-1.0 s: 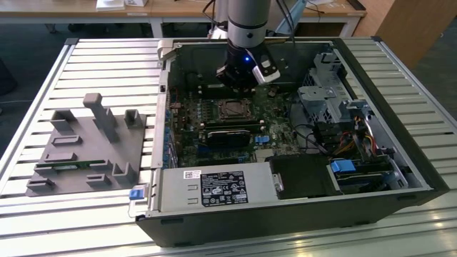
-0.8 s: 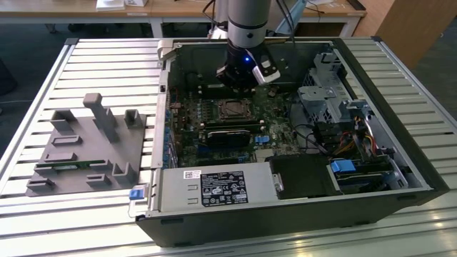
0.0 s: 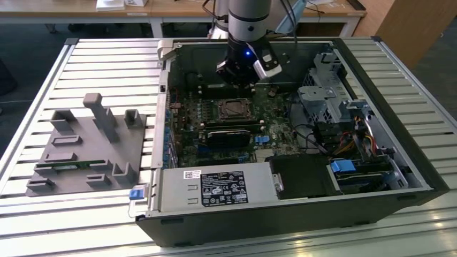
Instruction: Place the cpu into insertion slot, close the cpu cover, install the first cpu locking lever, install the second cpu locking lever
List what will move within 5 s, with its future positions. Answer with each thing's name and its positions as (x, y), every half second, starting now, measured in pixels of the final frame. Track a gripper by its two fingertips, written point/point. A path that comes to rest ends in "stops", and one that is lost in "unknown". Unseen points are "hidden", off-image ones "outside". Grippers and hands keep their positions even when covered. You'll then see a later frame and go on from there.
gripper: (240, 98)/(240, 98) (240, 99)/(240, 99) (241, 101)/(241, 101) (241, 101)/(241, 101) (241, 98)/(241, 98) (242, 99)/(241, 99) (242, 101)/(242, 101) (243, 104)/(242, 104) (243, 107)/(243, 107) (243, 108)/(243, 108) (243, 111)/(243, 111)

